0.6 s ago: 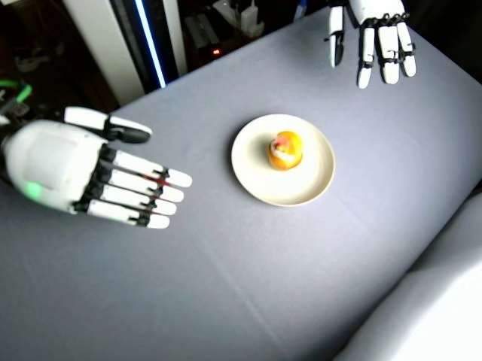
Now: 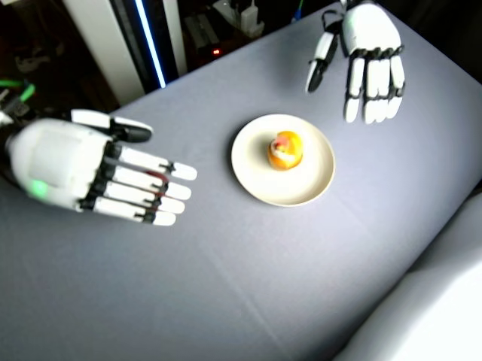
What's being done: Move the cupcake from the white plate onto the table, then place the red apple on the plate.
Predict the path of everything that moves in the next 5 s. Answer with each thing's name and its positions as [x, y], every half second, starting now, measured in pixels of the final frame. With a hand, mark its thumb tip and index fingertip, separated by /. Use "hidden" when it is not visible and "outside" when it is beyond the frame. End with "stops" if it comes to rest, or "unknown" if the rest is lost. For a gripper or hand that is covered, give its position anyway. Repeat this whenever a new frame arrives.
orange frosted cupcake: [285, 151] [286, 150] [287, 149] [295, 136] [308, 115] [322, 94] [326, 91] stops
red apple: [151, 190] [151, 190] [151, 190] [151, 190] [151, 190] [151, 190] [151, 190] [153, 189] hidden hidden [282, 156]
left robot hand: [151, 134]/[195, 174] [152, 134]/[198, 168] [153, 133]/[201, 162] [153, 134]/[202, 161] [151, 137]/[201, 164] [149, 139]/[200, 166] [135, 140]/[194, 178] [142, 171]/[184, 192] [223, 147]/[252, 145] [269, 140]/[296, 136] [282, 135]/[314, 137]
right robot hand: [309, 91]/[349, 121] [299, 108]/[328, 141] [289, 124]/[306, 161] [292, 120]/[308, 157] [303, 102]/[325, 137] [314, 83]/[342, 118] [316, 73]/[352, 101] [315, 59]/[359, 72] [314, 48]/[365, 54] [310, 47]/[362, 52] [305, 51]/[354, 59]

